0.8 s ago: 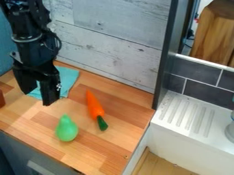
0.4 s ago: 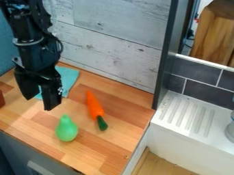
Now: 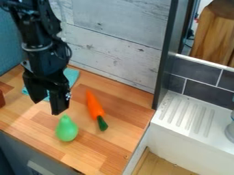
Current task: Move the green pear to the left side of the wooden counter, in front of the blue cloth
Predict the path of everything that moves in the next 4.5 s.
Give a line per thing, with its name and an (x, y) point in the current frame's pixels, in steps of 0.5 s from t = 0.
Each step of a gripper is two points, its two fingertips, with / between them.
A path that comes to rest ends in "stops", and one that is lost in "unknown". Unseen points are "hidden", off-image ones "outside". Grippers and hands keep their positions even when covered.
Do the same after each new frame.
green pear: (67, 129) (67, 129) (67, 130) (65, 129) (52, 122) (39, 115) (25, 108) (15, 104) stops
black robot gripper: (41, 100)/(59, 113) (46, 113)/(65, 126) (52, 122)/(68, 134) (54, 123)/(66, 130) (39, 116)/(51, 122) (27, 109)/(38, 115) (14, 102)/(26, 108) (3, 99)/(18, 104) (1, 92)/(21, 98) (33, 79)/(54, 87)

